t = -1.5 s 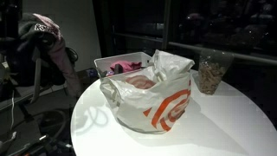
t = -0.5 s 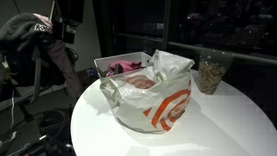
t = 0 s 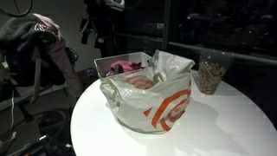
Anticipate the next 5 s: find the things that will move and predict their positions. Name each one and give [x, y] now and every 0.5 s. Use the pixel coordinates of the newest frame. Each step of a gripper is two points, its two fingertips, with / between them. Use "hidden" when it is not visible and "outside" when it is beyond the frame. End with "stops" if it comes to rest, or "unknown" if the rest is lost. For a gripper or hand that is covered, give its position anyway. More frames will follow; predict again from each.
pink cloth: [126, 68] [126, 68] [126, 68] [126, 68] [126, 68] [127, 68] [128, 66] [129, 63] [134, 46] [135, 24] [125, 37]
gripper: [98, 48]/[85, 45] [109, 55]/[99, 51] [118, 63]/[108, 59] [128, 62]/[118, 60] [133, 65]/[123, 64] [133, 68]/[126, 68] [131, 67]/[130, 67] [133, 57]/[133, 57] [135, 33]/[135, 32] [136, 6]/[136, 6] [122, 1]/[122, 1]

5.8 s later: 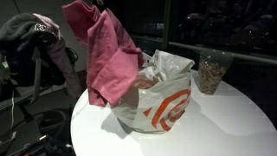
pink cloth: [108, 56] [108, 70] [109, 81] [112, 82] [120, 74] [128, 67] [134, 61] [137, 56] [139, 49] [141, 44] [139, 49]
gripper: [102, 16]/[103, 16] [101, 36]/[102, 37] [103, 51]/[104, 52] [109, 52]/[109, 53] [120, 53]/[121, 54] [129, 38]/[129, 38] [136, 32]/[137, 32] [141, 28]/[141, 28] [142, 19]/[142, 19] [147, 18]/[147, 19] [145, 22]/[145, 22]

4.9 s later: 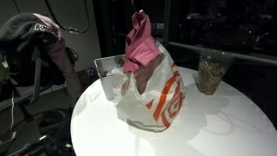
pink cloth: [140, 45] [136, 62] [137, 64] [138, 66] [139, 67] [146, 55] [142, 57] [137, 64] [132, 73] [131, 82] [138, 84]
white plastic bag with red logo: [150, 89] [148, 93] [147, 93] [147, 93] [146, 93] [148, 91] [148, 91] [147, 93] [146, 94] [145, 94] [148, 94]
gripper: [145, 19]/[145, 20] [146, 37]/[146, 37] [135, 35]/[135, 36] [127, 33]/[127, 34] [139, 34]/[139, 35] [149, 23]/[149, 24] [144, 29]/[144, 30] [136, 36]/[136, 36] [130, 48]/[130, 48] [131, 65]/[131, 65] [150, 75]/[150, 75]

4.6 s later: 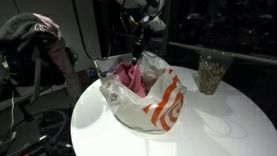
pink cloth: [132, 84] [140, 84] [144, 84] [144, 84] stops
dark rectangular block: hidden hidden hidden hidden hidden hidden hidden hidden [122, 65] [127, 47] [137, 50]
gripper: [133, 67]/[133, 67] [154, 75]/[154, 75] [156, 73]/[157, 72] [143, 49]/[141, 48] [123, 50]/[118, 48] [122, 62]/[113, 59] [129, 72]/[119, 70] [129, 74]/[123, 72] [127, 63]/[124, 62] [134, 37]/[131, 36] [146, 42]/[143, 40]

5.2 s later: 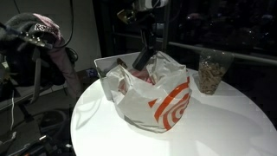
dark rectangular block: [144, 58] [148, 75] hidden hidden hidden hidden hidden hidden hidden hidden hidden
brown plush toy: [124, 70] [124, 70] [124, 70] [124, 70] [124, 70] [124, 70] [124, 70] [123, 65] [121, 48] [124, 38] [138, 46]
gripper: [151, 53]/[149, 51] [156, 74]/[152, 69] [145, 56]/[138, 49] [131, 51]/[122, 47] [125, 59]/[116, 56] [129, 69]/[119, 67] [129, 73]/[123, 72] [127, 65]/[126, 64] [129, 42]/[127, 41] [133, 28]/[132, 26] [148, 40]/[146, 38]

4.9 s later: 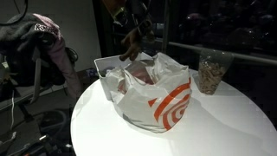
pink cloth: [144, 88] [145, 89] [148, 92] stops
brown plush toy: [135, 42] [147, 55] [146, 67] [148, 73] [146, 76] [140, 76] stops
gripper: [144, 36]/[142, 34] [154, 53]/[152, 50] [149, 68]/[148, 66] [153, 75]/[152, 73] [146, 76]/[143, 70] [128, 61]/[121, 53] [116, 61]/[106, 55] [118, 63]/[107, 59] [120, 70]/[110, 68] [129, 75]/[118, 74] [126, 74]/[121, 73]

